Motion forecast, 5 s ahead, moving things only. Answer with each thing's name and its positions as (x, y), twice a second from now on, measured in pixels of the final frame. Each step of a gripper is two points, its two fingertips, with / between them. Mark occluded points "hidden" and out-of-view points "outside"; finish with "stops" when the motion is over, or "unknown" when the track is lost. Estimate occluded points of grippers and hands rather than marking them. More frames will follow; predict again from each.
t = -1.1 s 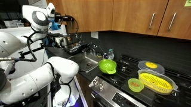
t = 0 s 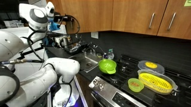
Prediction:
gripper: (74, 20)/(73, 20) (74, 20)/(73, 20) (74, 20)/(73, 20) (77, 18)/(74, 20) (77, 18)/(73, 20) (77, 18)/(72, 20) (74, 18)/(70, 21) (71, 19)/(68, 22) (67, 19)/(64, 22) (66, 16)/(63, 20) (64, 8)/(61, 13)

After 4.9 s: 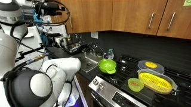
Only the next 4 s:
gripper: (65, 9)/(62, 14) (61, 4)/(59, 9) stops

